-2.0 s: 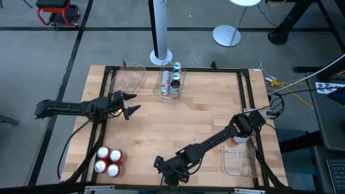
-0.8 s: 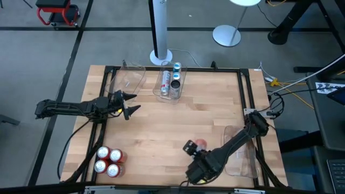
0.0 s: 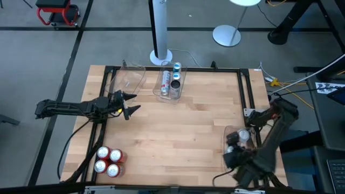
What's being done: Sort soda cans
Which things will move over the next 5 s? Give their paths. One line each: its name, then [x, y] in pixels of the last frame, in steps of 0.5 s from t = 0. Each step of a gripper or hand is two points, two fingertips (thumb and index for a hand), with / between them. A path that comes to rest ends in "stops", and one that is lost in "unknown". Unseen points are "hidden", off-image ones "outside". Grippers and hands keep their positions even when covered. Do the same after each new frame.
red soda can: [230, 148] [237, 151] [234, 150] [234, 148] hidden hidden [234, 148] stops
small can with teal tab: [177, 69] [177, 69] [177, 69] [177, 69] [177, 69] [177, 69] [177, 69] [177, 69] [176, 69] [175, 69] [170, 71]
robot's right gripper: [231, 154]/[227, 143] [235, 158]/[234, 147] [233, 157]/[232, 146] [235, 157]/[233, 144] [227, 152]/[226, 139] [198, 140]/[195, 128] [181, 122]/[177, 111] [176, 107]/[173, 96] [175, 104]/[172, 95] [173, 104]/[172, 99] [174, 104]/[174, 104]

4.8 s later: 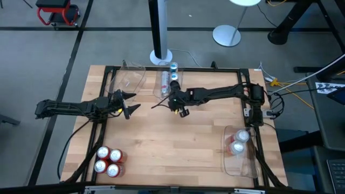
clear plastic bin: [168, 82] [165, 89] [167, 99] [169, 114] [172, 130] [175, 144] stops
slim silver and blue can: [165, 84] [159, 92] [160, 104] [162, 118] [165, 135] [167, 148] stops
small can with teal tab: [174, 69] [165, 76] [168, 87] [170, 101] [172, 116] [175, 129] stops
small can with teal tab: [174, 79] [169, 88] [171, 98] [173, 112] [177, 129] [180, 143] stops
silver can with black top: [175, 89] [172, 96] [175, 106] [177, 120] [183, 137] [186, 151] stops
human hand: outside [22, 154]/[28, 163] [53, 119]/[51, 128] [90, 50]/[93, 58] outside outside outside outside outside [240, 5]/[245, 8] outside
robot's left gripper: [136, 95]/[141, 104] [136, 95]/[141, 104] [136, 95]/[141, 104] [136, 95]/[141, 104] [136, 95]/[141, 104] [136, 95]/[141, 104] [136, 95]/[141, 104] [136, 95]/[141, 104] [136, 94]/[140, 103] [132, 81]/[138, 90] [128, 71]/[138, 80]
robot's right gripper: [174, 103]/[173, 101] [174, 108]/[173, 107] [176, 119]/[176, 118] [179, 136]/[179, 136] [185, 154]/[185, 153] [187, 169]/[187, 168] [186, 167]/[185, 166] [188, 172]/[185, 167] [190, 151]/[187, 147] [196, 119]/[194, 115] [199, 90]/[197, 88]

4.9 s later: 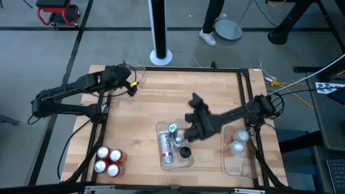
white round side table: [235, 19] [238, 18] [241, 17] stops
robot's left gripper: [129, 72]/[138, 82] [130, 70]/[138, 80] [135, 80]/[141, 91] [133, 108]/[137, 121] [119, 135]/[123, 149] [117, 143]/[121, 157] [116, 146]/[121, 159] [115, 147]/[120, 160] [114, 148]/[120, 161] [116, 147]/[122, 159] [117, 148]/[122, 158]
robot's right gripper: [196, 96]/[194, 93] [212, 76]/[210, 71] [189, 84]/[188, 79] [185, 97]/[184, 93] [181, 108]/[180, 103] [180, 112]/[179, 108] stops

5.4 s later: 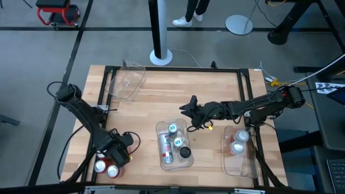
red soda can: [122, 150] hidden hidden hidden [134, 66] [137, 70] stops
robot's left gripper: [122, 143]/[126, 154] [131, 124]/[136, 134] [133, 94]/[140, 103] [131, 69]/[139, 75] [128, 63]/[137, 67] [135, 69]/[143, 73] [135, 68]/[144, 73] [130, 63]/[140, 68] [135, 84]/[143, 94] [128, 119]/[136, 130] [115, 131]/[126, 140]

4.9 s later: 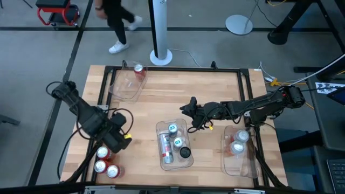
red soda can: [106, 153] [106, 153] hidden hidden hidden hidden hidden [138, 117] hidden [133, 78] [133, 79]
human hand: [106, 16]/[102, 19] [50, 8]/[46, 11] outside outside outside outside outside outside outside outside outside
robot's left gripper: [116, 130]/[127, 138] [109, 142]/[120, 151] [99, 150]/[111, 158] [98, 148]/[109, 156] [100, 148]/[110, 157] [101, 147]/[110, 155] [110, 138]/[119, 146] [125, 116]/[133, 124] [127, 85]/[136, 93] [123, 75]/[131, 81] [124, 76]/[132, 82]

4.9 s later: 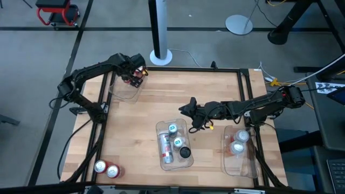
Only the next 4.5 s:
robot's left gripper: [124, 75]/[133, 81] [128, 79]/[136, 84] [129, 77]/[138, 83] [128, 76]/[137, 83] [129, 75]/[138, 83] [137, 107]/[142, 119] [137, 142]/[139, 156] [134, 159]/[135, 173] [114, 166]/[119, 179] [114, 163]/[118, 177]

